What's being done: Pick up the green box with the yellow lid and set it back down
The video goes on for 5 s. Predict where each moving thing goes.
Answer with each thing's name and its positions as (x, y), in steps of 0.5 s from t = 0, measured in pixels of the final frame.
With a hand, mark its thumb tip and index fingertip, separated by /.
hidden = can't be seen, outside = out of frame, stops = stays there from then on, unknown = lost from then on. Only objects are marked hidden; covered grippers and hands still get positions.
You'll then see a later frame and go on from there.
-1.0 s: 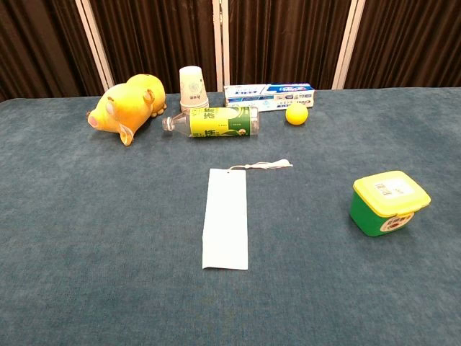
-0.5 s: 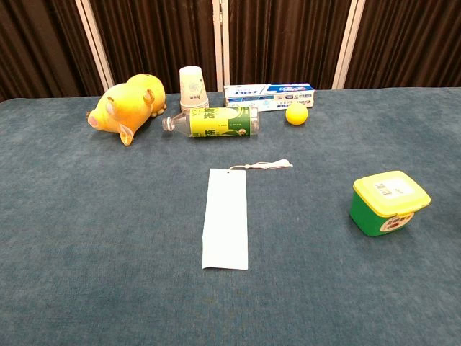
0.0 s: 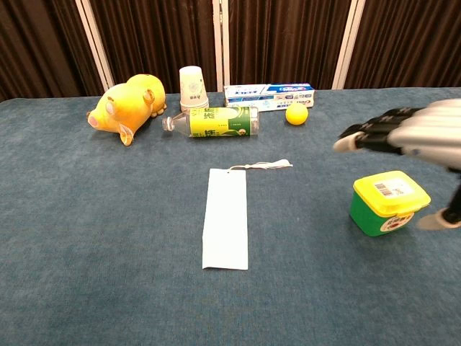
green box with yellow lid: (389, 203) (389, 203) (388, 196) (373, 178) (336, 182) (336, 209) (385, 221) (382, 221) (382, 221) (373, 204) (367, 197)
five-fingered robot hand: (419, 224)/(335, 147) (383, 235)/(306, 187) (384, 223)/(326, 196) (370, 206)/(329, 179) (327, 203)/(295, 163) (330, 227)/(287, 172) (388, 236)/(324, 167) (416, 242)/(332, 184) (389, 258)/(301, 237) (385, 238)/(315, 225) (364, 218)/(332, 211)

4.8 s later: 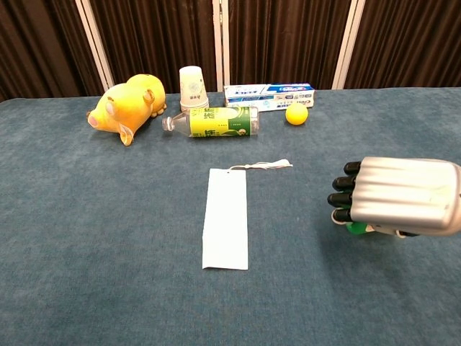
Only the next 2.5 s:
green box with yellow lid: (374, 198) (358, 196) (351, 203) (373, 231) (396, 240) (396, 240)
five-fingered robot hand: (371, 226)/(336, 220) (354, 206)/(326, 197) (347, 199)/(319, 181) (383, 229)/(331, 180) (457, 247)/(383, 161) outside

